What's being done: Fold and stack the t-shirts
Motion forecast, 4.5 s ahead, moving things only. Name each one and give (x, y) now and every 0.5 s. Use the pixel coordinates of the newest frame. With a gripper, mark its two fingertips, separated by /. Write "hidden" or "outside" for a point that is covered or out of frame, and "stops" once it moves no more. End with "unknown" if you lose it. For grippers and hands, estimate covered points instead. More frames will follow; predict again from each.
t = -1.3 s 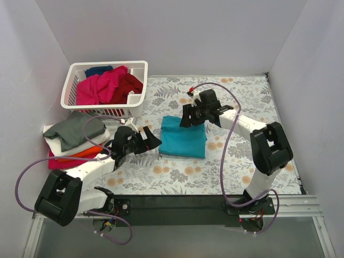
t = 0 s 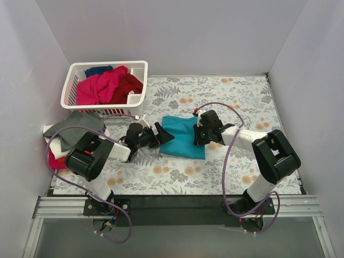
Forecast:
folded teal t-shirt: (183, 138) (183, 138) (181, 137) (148, 123) (114, 109) (92, 109) (85, 118) (80, 120) stops
robot's left gripper: (164, 142)/(174, 137) (174, 141)/(180, 139) (171, 138)/(173, 138) (146, 130)/(149, 130) (105, 106)/(108, 105) (75, 104)/(78, 102) (64, 124)/(67, 122) (46, 138)/(62, 124) (38, 131)/(56, 113) (62, 119)/(80, 106)
robot's right gripper: (194, 143)/(195, 142) (194, 143)/(195, 143) (192, 139)/(198, 138) (197, 100)/(212, 97) (198, 104)/(210, 101) (197, 103)/(209, 99) (196, 103)/(207, 99) (197, 103)/(208, 98) (198, 105)/(210, 100) (203, 112)/(216, 107)

